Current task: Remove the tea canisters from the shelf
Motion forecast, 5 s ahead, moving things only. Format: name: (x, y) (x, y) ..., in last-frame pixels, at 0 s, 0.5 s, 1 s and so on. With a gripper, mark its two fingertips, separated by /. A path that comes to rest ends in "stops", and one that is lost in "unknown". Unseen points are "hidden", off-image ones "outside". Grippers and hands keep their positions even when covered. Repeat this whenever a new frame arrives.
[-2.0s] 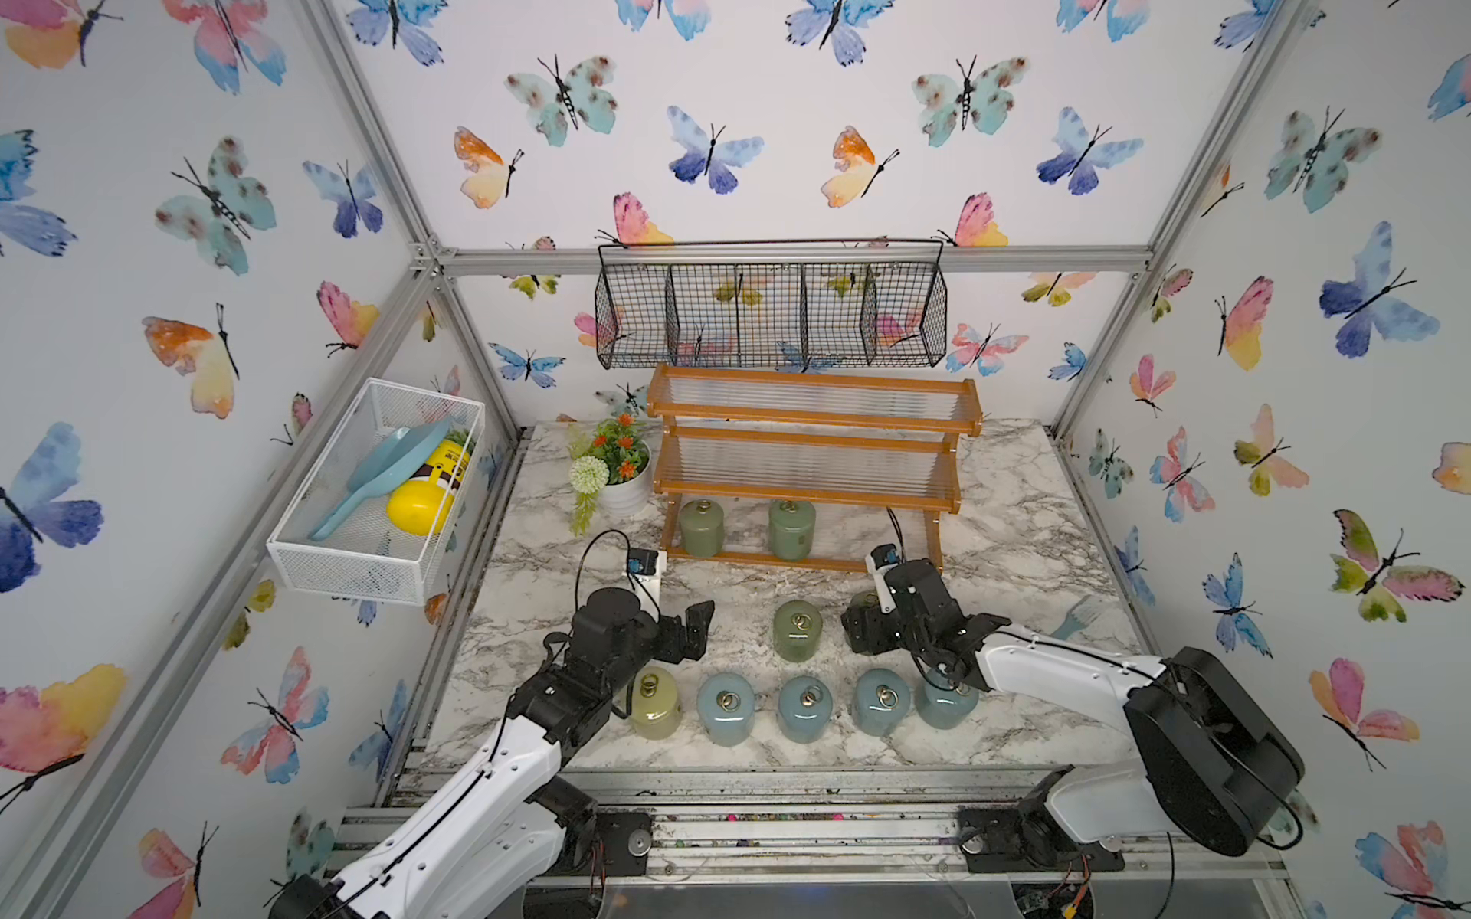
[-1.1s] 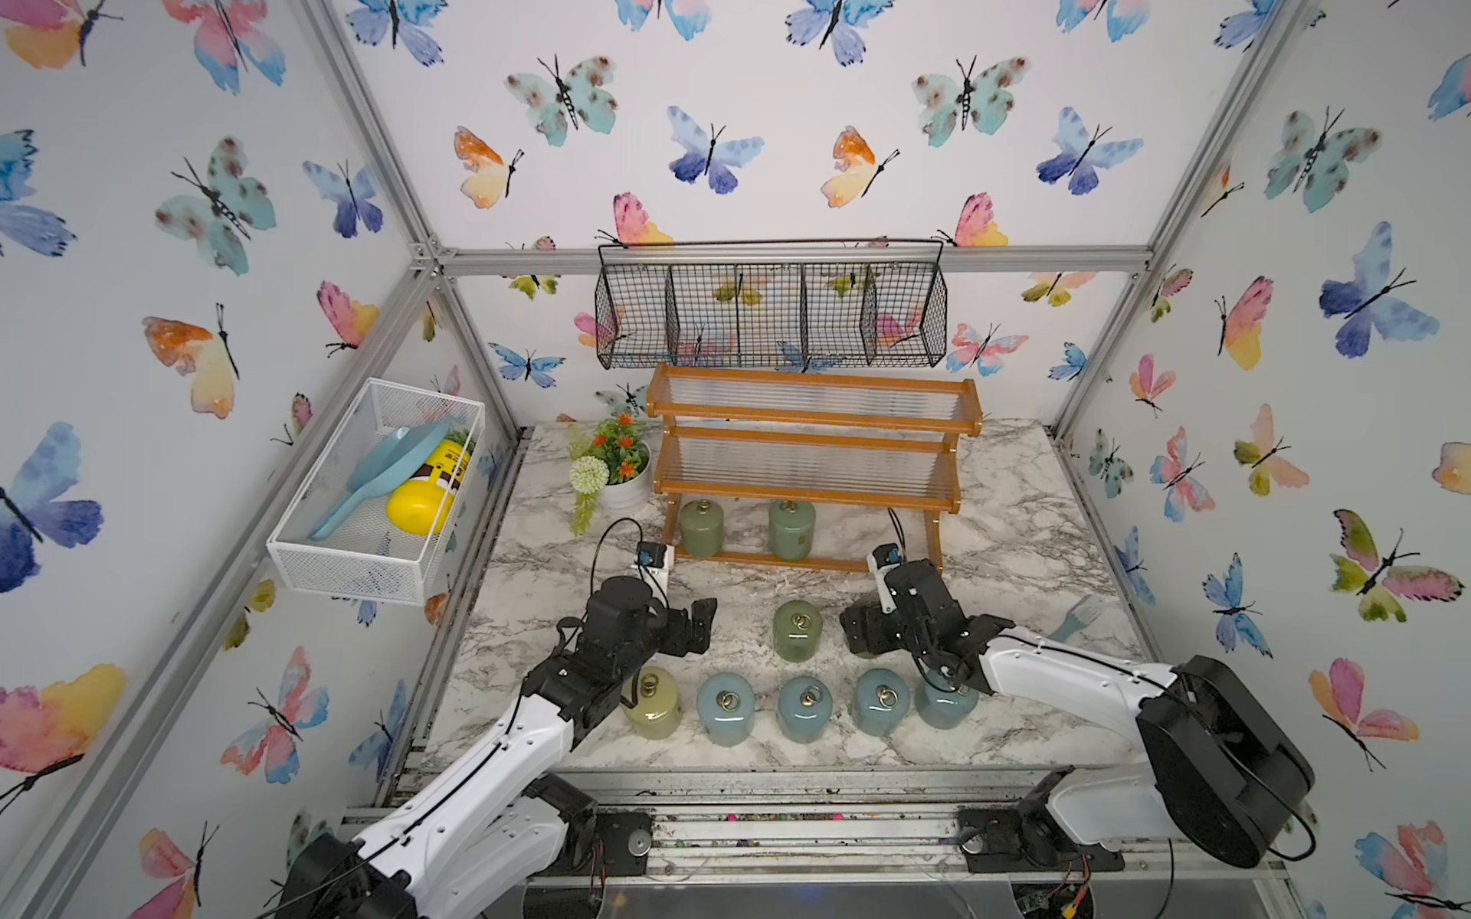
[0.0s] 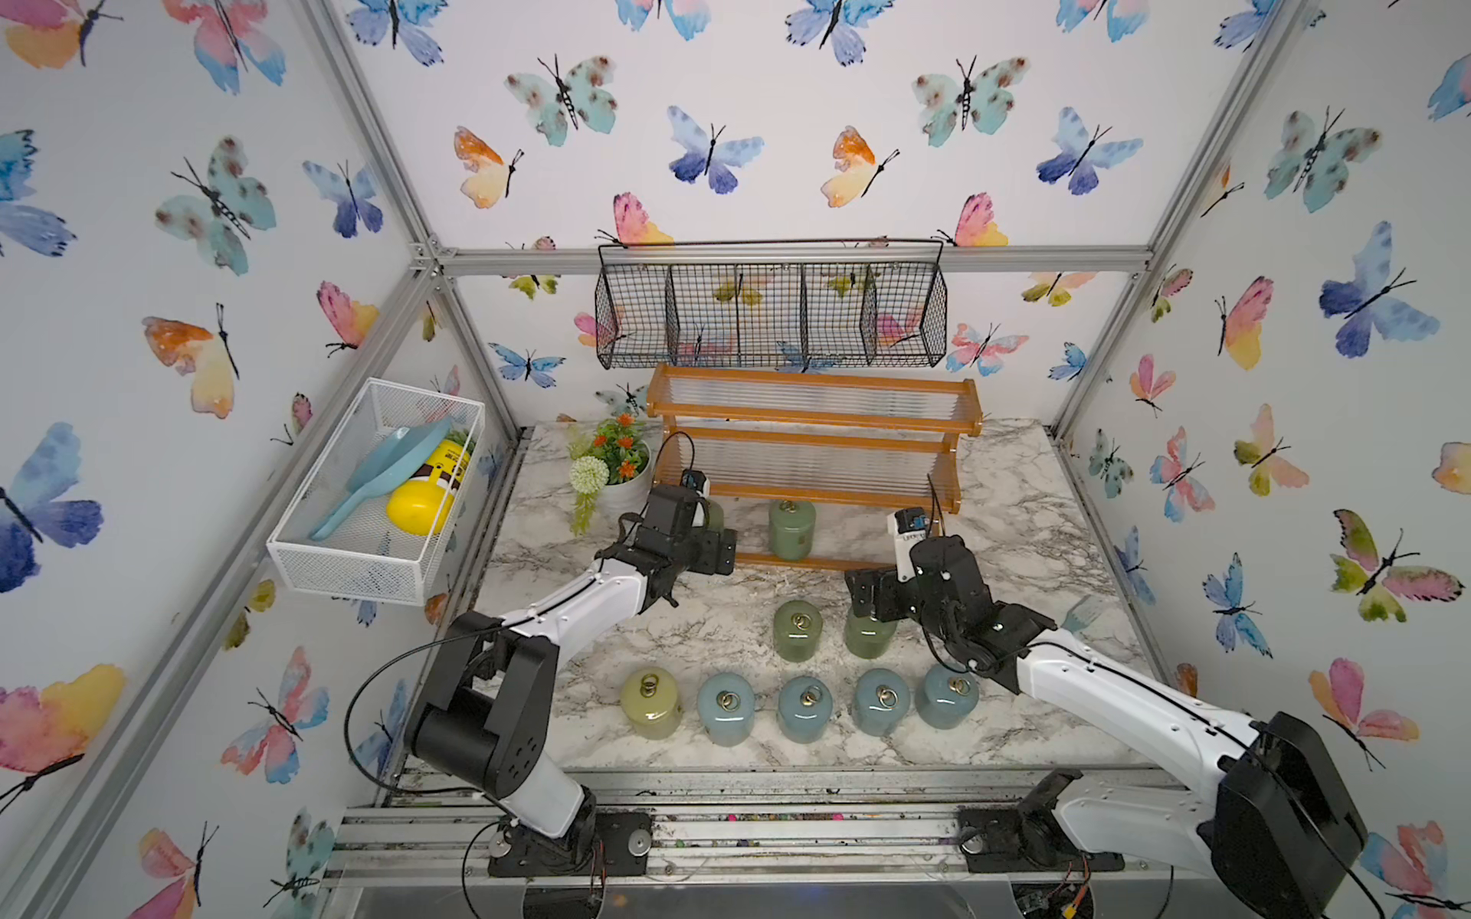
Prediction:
green tea canister: (701, 528) (701, 528) (701, 528) (701, 528) (701, 528) (703, 528) (706, 528) (707, 528) (708, 526) (710, 537) (714, 564)

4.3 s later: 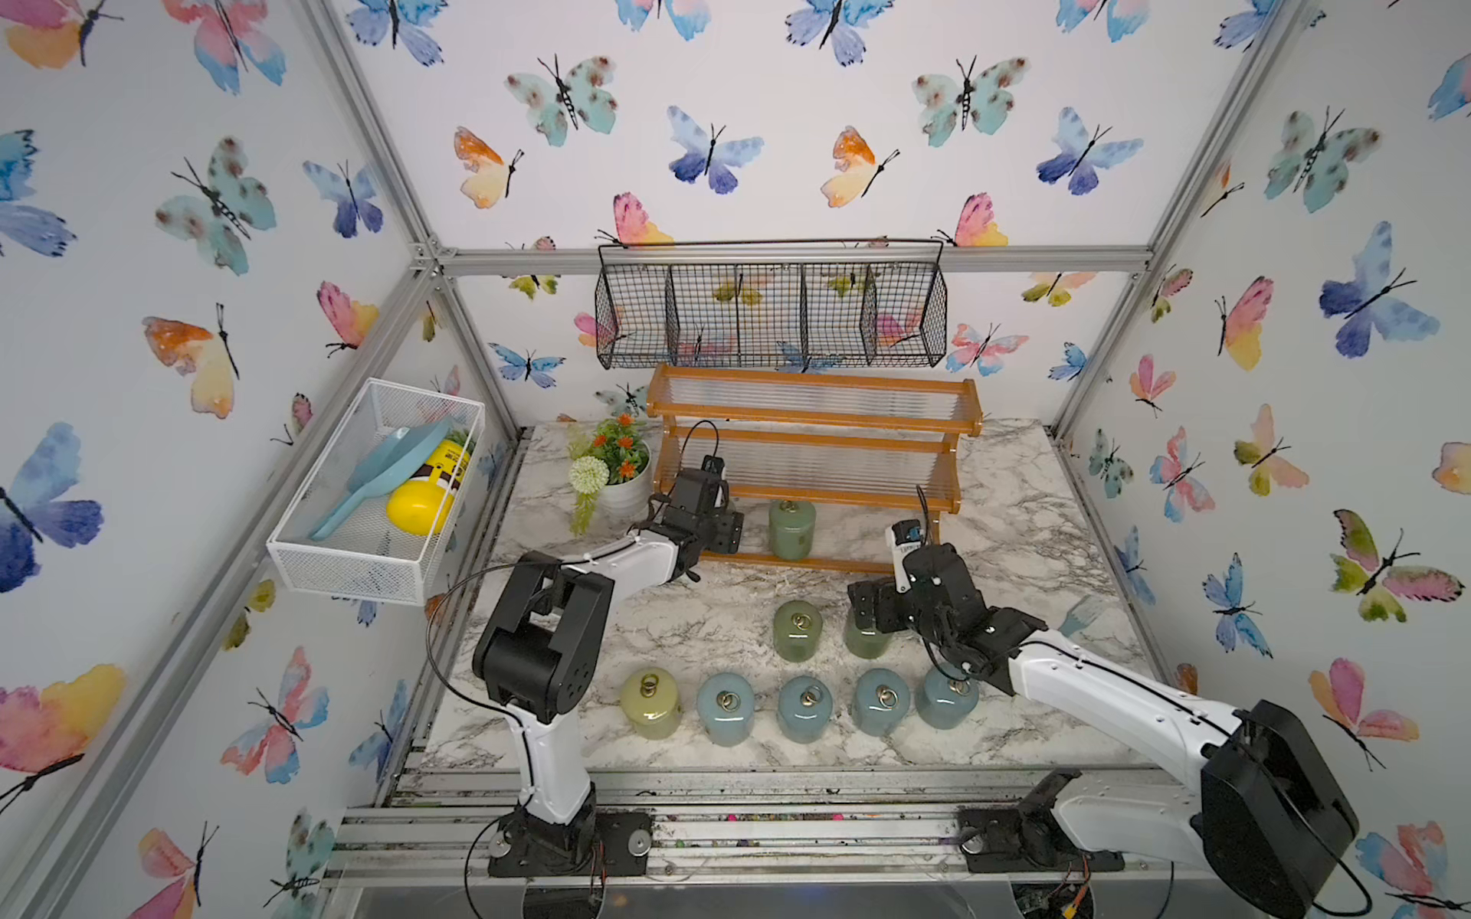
green tea canister: (708, 526) (713, 553) (717, 580) (722, 607) (729, 623) stops
robot's left gripper: (694, 513)/(736, 522) (687, 527)/(729, 538) (697, 573)/(741, 588) (704, 598)/(747, 614) (710, 610)/(753, 627) (704, 607)/(754, 625) (687, 574)/(747, 588) (633, 563)/(697, 564) (628, 568)/(692, 569) (628, 579)/(691, 580) (631, 582)/(693, 583)
robot's right gripper: (850, 586)/(904, 577) (851, 589)/(906, 581) (851, 590)/(905, 581) (852, 589)/(907, 581) (853, 591)/(907, 583) (853, 592)/(907, 583) (832, 573)/(885, 561) (790, 546)/(842, 538) (772, 531)/(825, 525) (765, 523)/(817, 517) (763, 521)/(814, 515)

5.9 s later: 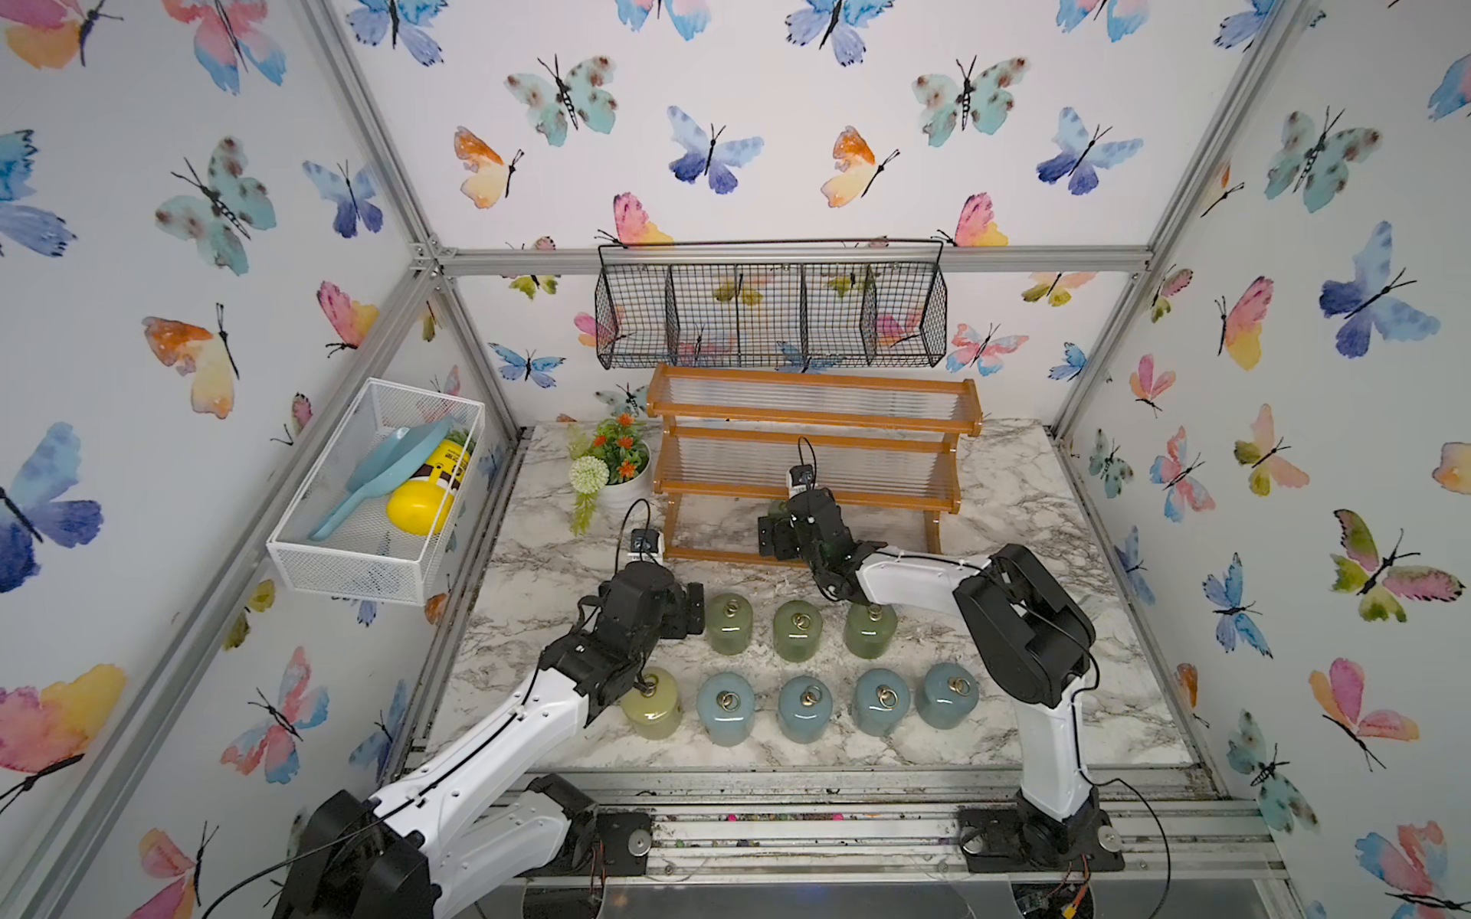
green tea canister: (791, 528) (792, 528) (799, 534) (823, 543) (857, 549) (896, 566) (922, 590) (928, 612) (930, 620) stops
robot's left gripper: (635, 586)/(697, 587) (635, 591)/(697, 592) (635, 590)/(697, 591) (636, 593)/(698, 593) (635, 595)/(697, 595) (635, 597)/(696, 597) (636, 593)/(697, 593) (635, 598)/(697, 599) (636, 598)/(697, 600) (636, 598)/(697, 600) (579, 574)/(642, 565)
robot's right gripper: (761, 513)/(812, 505) (761, 512)/(807, 503) (769, 519)/(811, 509) (792, 538)/(836, 525) (833, 539)/(878, 530) (871, 544)/(920, 539) (901, 576)/(951, 575) (906, 597)/(955, 600) (905, 596)/(957, 601) (907, 586)/(964, 593) (964, 547)/(1022, 560)

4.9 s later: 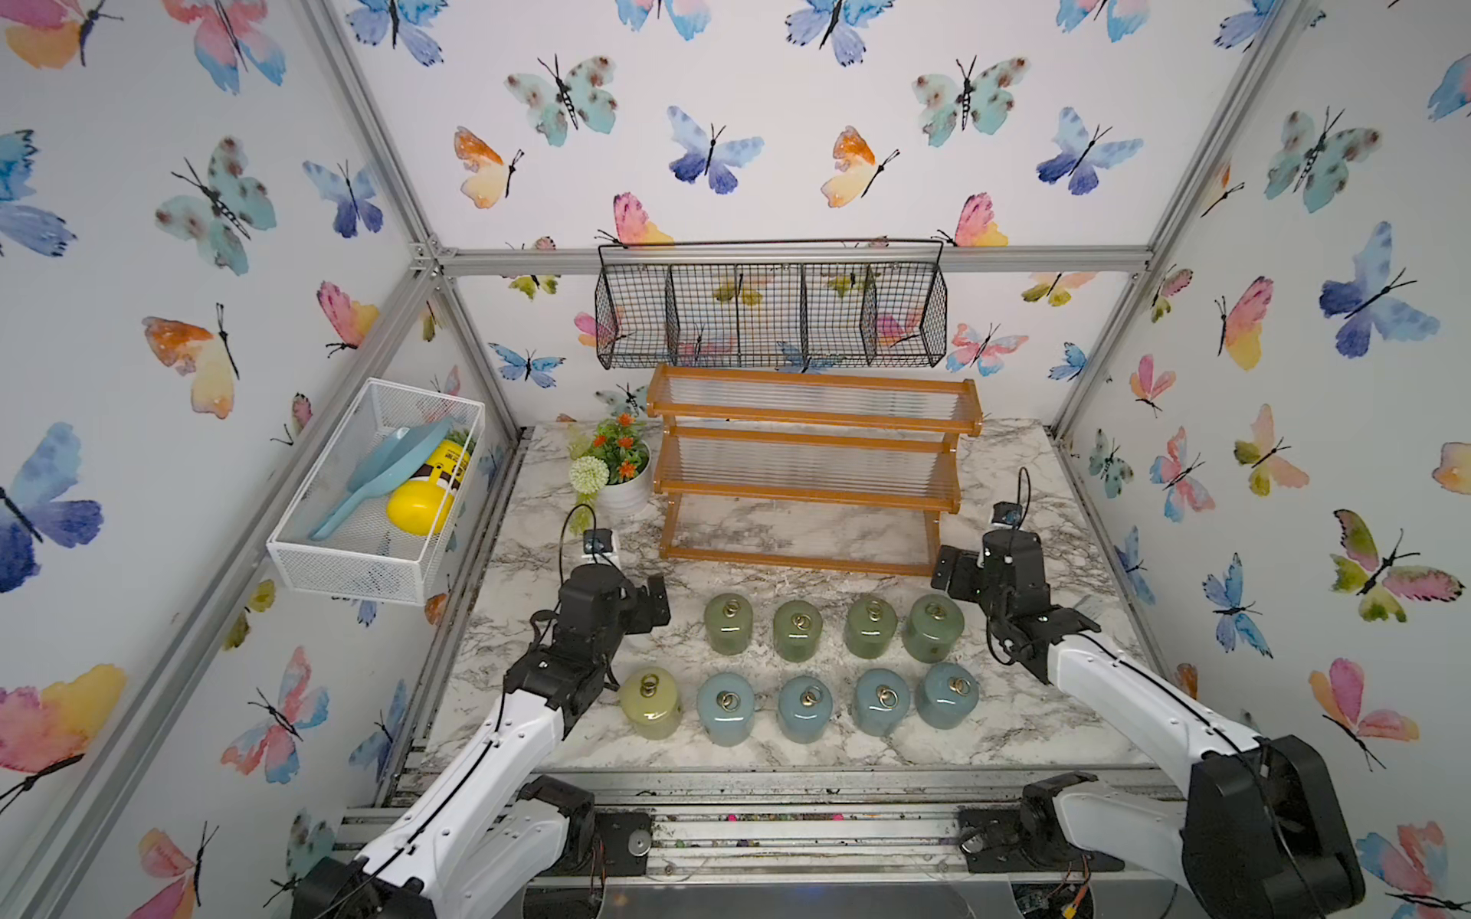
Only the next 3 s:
robot's left gripper: (598, 582)/(661, 577) (542, 586)/(601, 570) (561, 565)/(617, 556) (570, 564)/(626, 560) stops

